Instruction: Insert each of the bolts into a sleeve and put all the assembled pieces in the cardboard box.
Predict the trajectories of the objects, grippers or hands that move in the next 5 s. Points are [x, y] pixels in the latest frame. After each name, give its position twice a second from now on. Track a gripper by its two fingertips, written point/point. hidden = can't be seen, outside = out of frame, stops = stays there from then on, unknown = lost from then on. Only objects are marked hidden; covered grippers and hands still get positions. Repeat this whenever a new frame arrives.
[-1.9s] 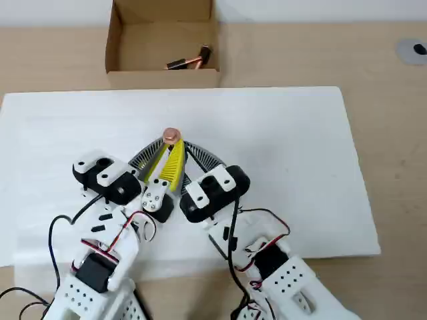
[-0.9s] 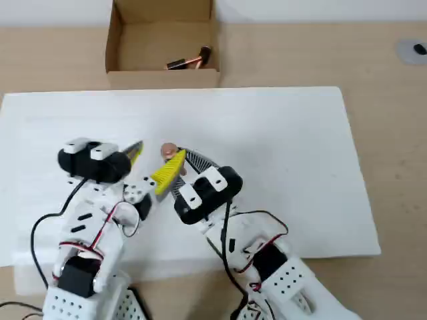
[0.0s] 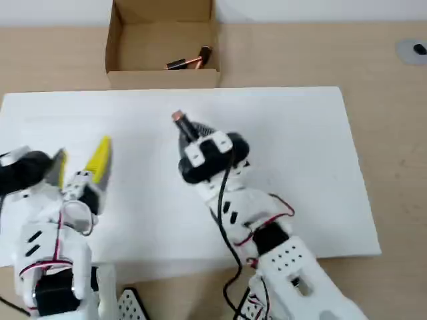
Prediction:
copper bolt in black sleeve: [187, 129] [179, 59] [179, 33] hidden hidden hidden hidden hidden hidden hidden hidden
left gripper: [64, 149]/[107, 136] [59, 176]/[97, 157] [71, 191]/[105, 176] [78, 198]/[108, 188] [82, 197]/[111, 191] [84, 197]/[113, 192] [84, 197]/[113, 192] [84, 197]/[112, 192] [84, 197]/[110, 193] stops
right gripper: [181, 131]/[193, 123] [174, 62]/[185, 55] [178, 39]/[190, 34] [188, 43]/[200, 39] [197, 44]/[209, 41] [200, 41]/[213, 39] [191, 41]/[212, 34] [185, 48]/[211, 40] [186, 59]/[211, 51] [187, 70]/[211, 63] [201, 96]/[224, 89]

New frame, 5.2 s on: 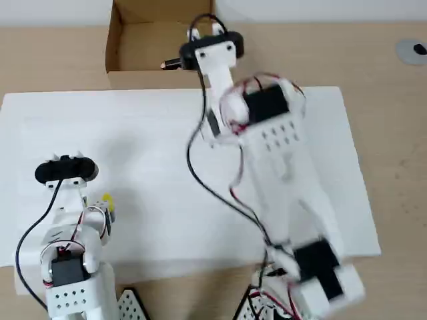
right gripper: [209, 111]/[232, 103] [221, 143]/[244, 135] [233, 175]/[257, 167] [236, 196]/[256, 189] [236, 200]/[253, 194] stops

